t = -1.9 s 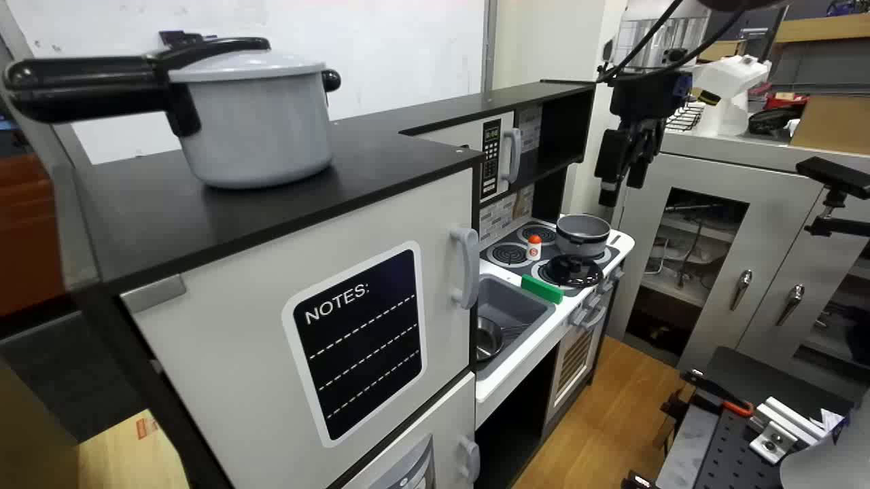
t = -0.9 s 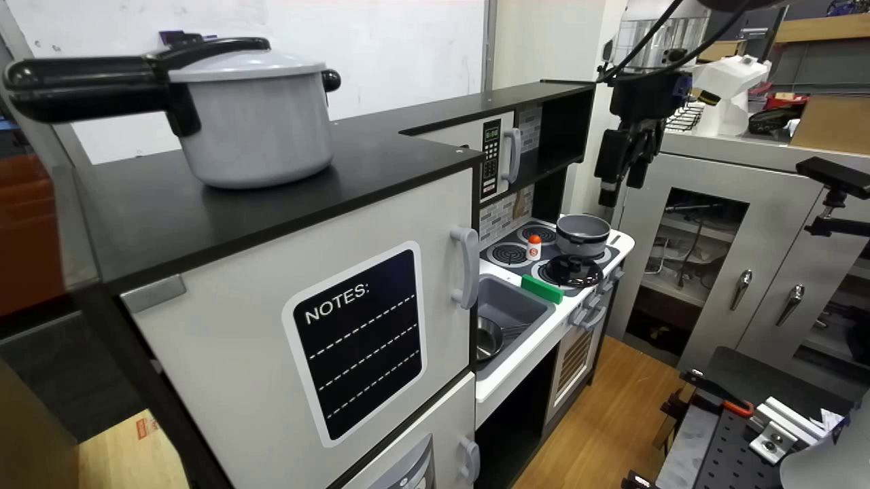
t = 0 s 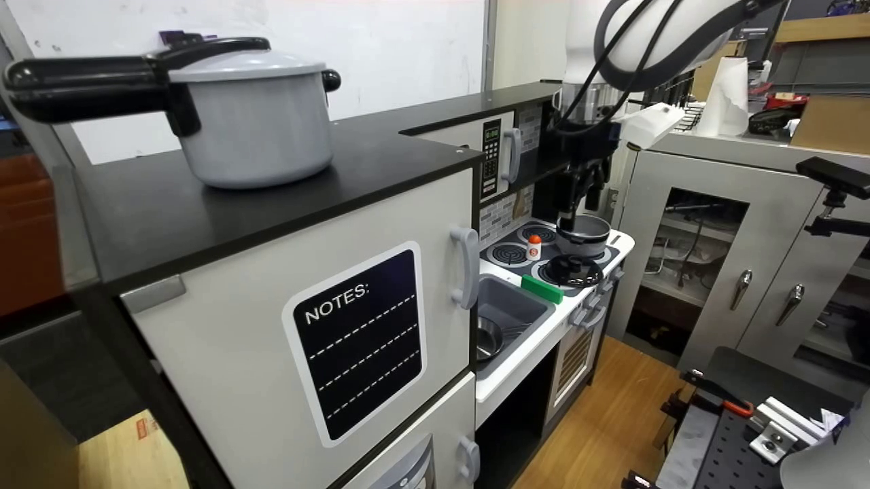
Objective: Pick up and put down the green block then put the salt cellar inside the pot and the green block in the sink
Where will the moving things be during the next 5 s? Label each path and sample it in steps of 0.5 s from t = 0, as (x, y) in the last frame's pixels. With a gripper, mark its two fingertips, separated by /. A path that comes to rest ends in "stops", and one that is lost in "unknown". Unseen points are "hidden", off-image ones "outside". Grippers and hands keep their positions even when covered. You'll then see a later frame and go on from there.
gripper: (588, 209)/(567, 228) (568, 216)/(547, 235) (568, 217)/(547, 236) (572, 227)/(551, 246) (567, 245)/(548, 265) (568, 254)/(550, 274) (566, 252)/(548, 272) (569, 258)/(551, 278) (571, 271)/(552, 291) (569, 272)/(550, 292) (564, 264)/(547, 282)

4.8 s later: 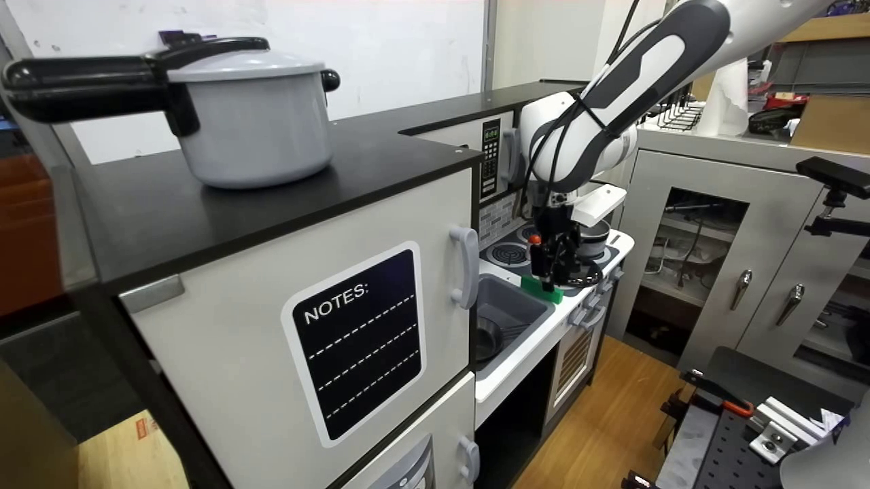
green block: (542, 289) (542, 289) (542, 289) (542, 289) (543, 289) (545, 288) (552, 281) (562, 263) (560, 260) (574, 256) (580, 252)
gripper: (569, 271)/(550, 290) (563, 256)/(544, 275) (565, 275)/(546, 294) (560, 283)/(541, 301) (555, 286)/(543, 298) (551, 292)/(547, 295) (561, 287)/(558, 291) (577, 261)/(574, 265) (566, 261)/(566, 265) (588, 258)/(590, 262) (585, 251)/(587, 255)

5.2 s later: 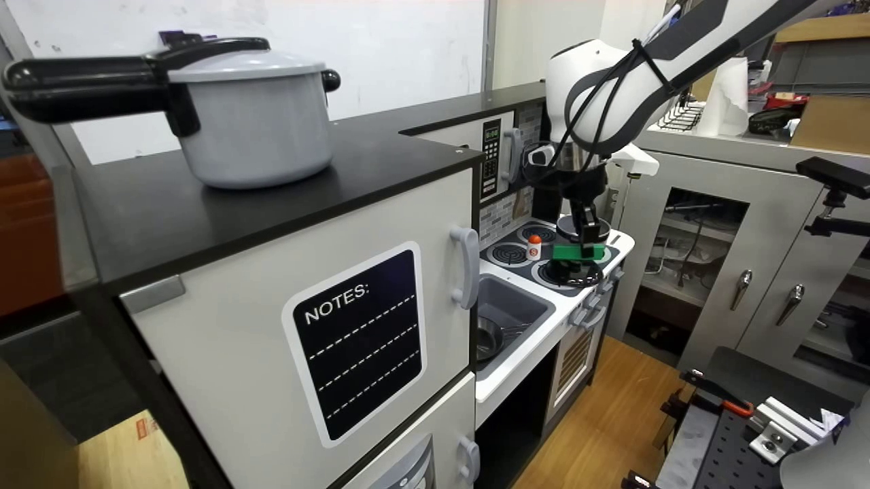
green block: (579, 251) (579, 253) (575, 257) (572, 261) (572, 265) (574, 269) (573, 280) (571, 287) (570, 288) (560, 287) (554, 286)
gripper: (584, 251)/(587, 255) (585, 251)/(588, 255) (580, 257)/(585, 261) (577, 261)/(581, 264) (577, 261)/(581, 264) (579, 264)/(583, 267) (579, 278)/(583, 282) (575, 288)/(579, 292) (575, 288)/(579, 292) (563, 288)/(566, 292) (558, 284)/(564, 292)

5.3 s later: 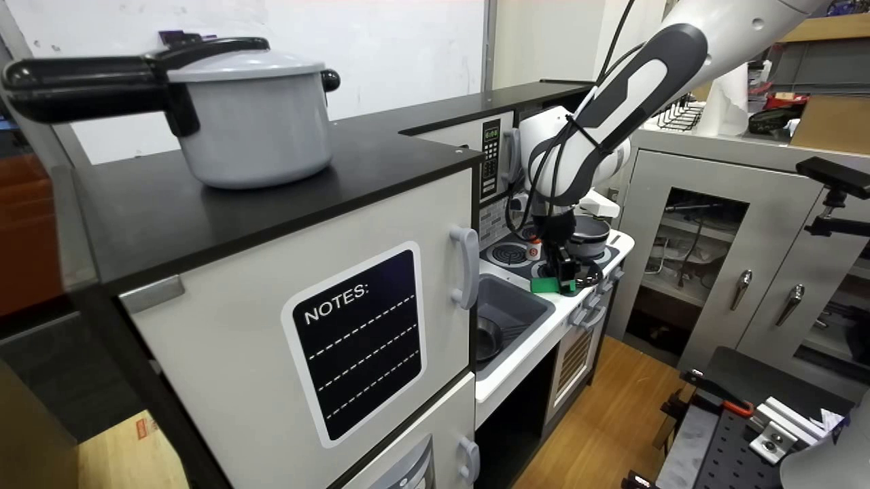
gripper: (558, 283)/(565, 292) (558, 283)/(564, 292) (556, 279)/(566, 293) (557, 271)/(572, 292) (559, 263)/(575, 287) (573, 266)/(586, 290) (597, 258)/(597, 280) (592, 255)/(582, 274) (592, 258)/(582, 276) (588, 258)/(577, 277) (572, 248)/(562, 266)

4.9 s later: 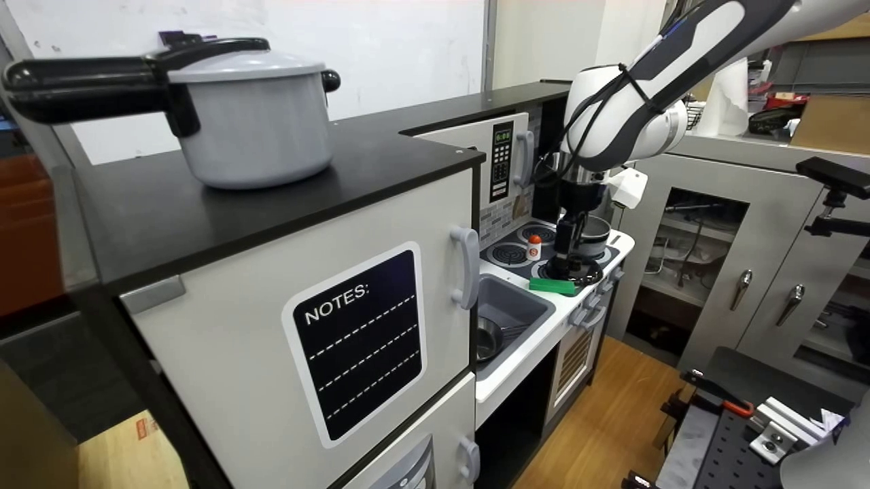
gripper: (572, 248)/(562, 266) (572, 248)/(562, 266) (573, 245)/(563, 263) (556, 227)/(545, 247) (554, 228)/(543, 249) (552, 226)/(541, 247) (552, 224)/(540, 243) (544, 227)/(531, 247) (542, 229)/(526, 247) (548, 234)/(531, 250) (543, 238)/(529, 251)

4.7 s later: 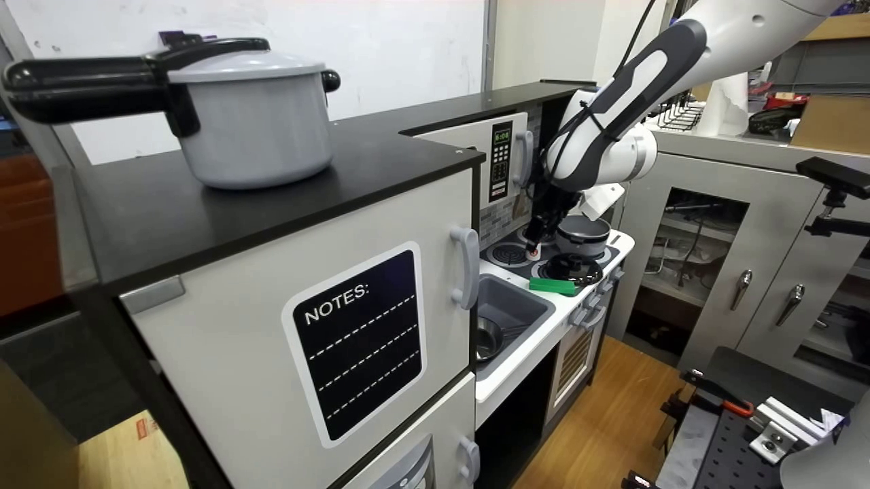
white salt cellar with red cap: (534, 247) (532, 248) (528, 250) (529, 250) (549, 246) (559, 237) (568, 228) (577, 218) (598, 210) (614, 202) (591, 205)
gripper: (548, 234)/(531, 250) (538, 241)/(527, 252) (532, 244)/(525, 250) (532, 244)/(526, 249) (551, 240)/(546, 246) (567, 228)/(562, 234) (575, 216)/(570, 222) (580, 212)/(573, 218) (606, 202)/(597, 207) (621, 196)/(612, 200) (594, 199)/(586, 203)

